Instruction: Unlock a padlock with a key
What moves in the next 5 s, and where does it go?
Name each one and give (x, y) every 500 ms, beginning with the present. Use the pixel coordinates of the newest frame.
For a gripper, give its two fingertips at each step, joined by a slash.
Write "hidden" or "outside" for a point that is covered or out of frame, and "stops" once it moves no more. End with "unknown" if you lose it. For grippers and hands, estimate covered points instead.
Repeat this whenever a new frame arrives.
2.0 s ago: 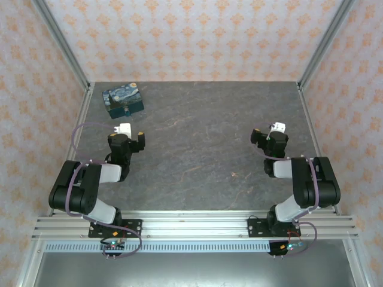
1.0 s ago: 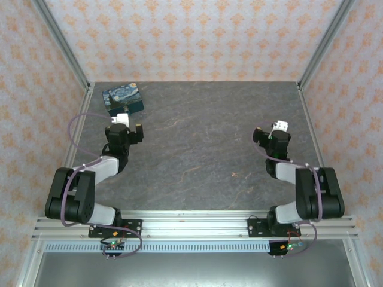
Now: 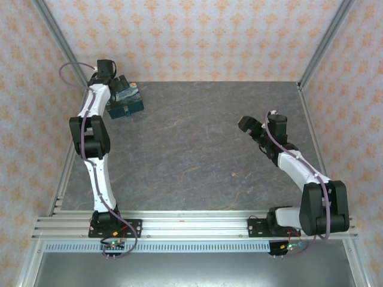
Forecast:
Starry Night tin box: (123, 100) (124, 100) (138, 106) (165, 120) (194, 143) (194, 147) (197, 147) (200, 143) (202, 141) stops
robot's left gripper: (107, 89)/(125, 82) (102, 92)/(119, 83) (120, 96)/(138, 90) (148, 108)/(167, 106) (181, 135)/(200, 132) (170, 141)/(189, 137) (176, 148)/(193, 142) (185, 141)/(201, 134) (185, 138)/(202, 132) (176, 127)/(194, 121) (168, 138)/(186, 131)
robot's right gripper: (238, 123)/(253, 129) (232, 124)/(246, 130) (232, 124)/(246, 130) (234, 124)/(247, 132) (232, 137)/(247, 146) (219, 142)/(233, 149) (207, 149)/(216, 153) (210, 143)/(216, 146) (210, 136)/(225, 144) (229, 130)/(241, 136) (225, 164)/(236, 168)

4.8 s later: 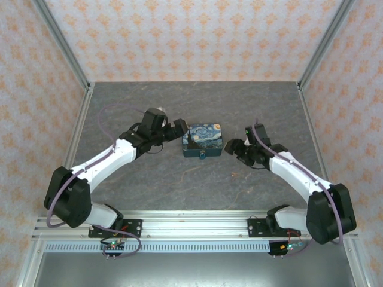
small metal key: (235, 175) (235, 175) (235, 175) (234, 175) (231, 175) (224, 177) hidden hidden hidden hidden hidden
robot's left gripper: (169, 133)/(187, 126) (167, 139)/(185, 133) (167, 140)/(185, 134) (169, 140)/(186, 134) (169, 142)/(186, 135) (169, 142)/(187, 135) (167, 141)/(184, 135) (165, 142)/(182, 135) stops
robot's right gripper: (224, 150)/(234, 155) (224, 173)/(236, 176) (225, 175)/(236, 177) (225, 176)/(235, 176) (224, 172)/(232, 172) (208, 176)/(215, 175) (200, 172)/(212, 172) (200, 178)/(211, 178) (203, 179)/(211, 180) (205, 178)/(205, 178) (205, 181)/(205, 181)

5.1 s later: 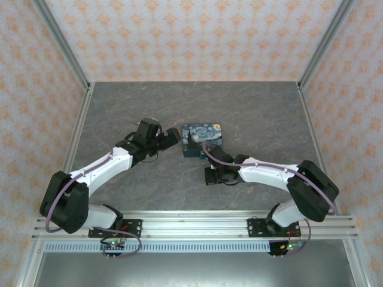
robot's right gripper: (205, 180)/(205, 180) (203, 182)/(212, 178) (208, 182)/(218, 180) (206, 181)/(214, 178) (201, 184)/(209, 179) (204, 189)/(210, 184) (208, 190)/(212, 186) (209, 186)/(209, 186) (209, 176)/(209, 176) (208, 178)/(216, 176) (212, 182)/(214, 181)

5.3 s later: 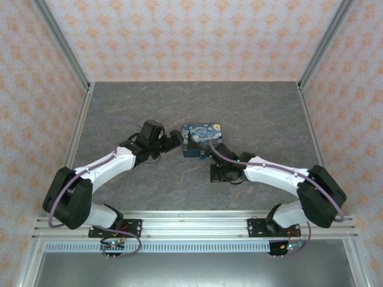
robot's right gripper: (212, 177)/(212, 177) (210, 181)/(210, 181) (209, 182)/(210, 182) (207, 182)/(216, 181) (207, 185)/(215, 183) (210, 184)/(213, 183) (205, 184)/(215, 182) (204, 185)/(214, 182) (204, 186)/(213, 183) (207, 184)/(207, 184) (207, 183)/(207, 183)

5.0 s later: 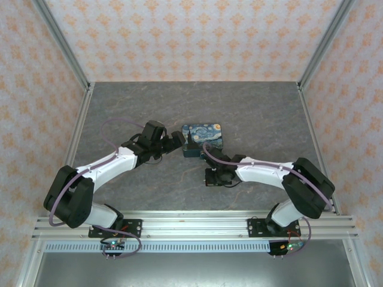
small metal key: hidden hidden hidden (210, 161) (209, 151) (208, 149) (208, 148) (208, 144) (209, 136) (210, 128) (210, 127)
robot's left gripper: (169, 148)/(185, 139) (170, 148)/(187, 140) (177, 149)/(192, 140) (191, 148)/(198, 141) (204, 148)/(208, 143) (208, 145)/(211, 142) (209, 143)/(209, 143) (211, 138)/(211, 138) (211, 128)/(211, 128) (213, 123)/(213, 123) (214, 123)/(214, 123)
robot's right gripper: (207, 183)/(207, 183) (207, 182)/(207, 182) (209, 180)/(209, 180) (210, 164)/(210, 164) (208, 153)/(208, 153) (206, 151)/(206, 151) (206, 153)/(206, 153) (216, 141)/(221, 144) (212, 129)/(214, 132) (210, 127)/(211, 130) (208, 132)/(209, 134)

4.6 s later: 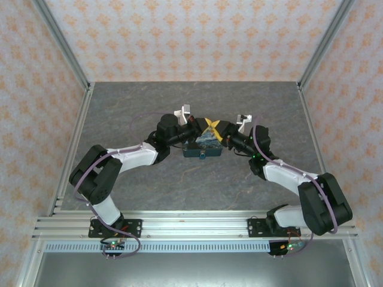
robot's left gripper: (214, 123)/(214, 123) (214, 123)/(214, 123) (214, 124)/(214, 124) (213, 122)/(213, 122) (211, 126)/(212, 125) (207, 126)/(209, 124) (208, 129)/(210, 127) (211, 128)/(211, 127) (212, 127)/(212, 127) (211, 123)/(211, 123) (208, 122)/(208, 122)
robot's right gripper: (209, 128)/(211, 131) (208, 132)/(209, 134) (208, 134)/(209, 134) (207, 134)/(207, 134) (209, 134)/(209, 134) (208, 135)/(208, 135) (208, 135)/(208, 135) (208, 135)/(208, 135) (208, 134)/(209, 135) (212, 126)/(214, 130) (210, 125)/(211, 129)

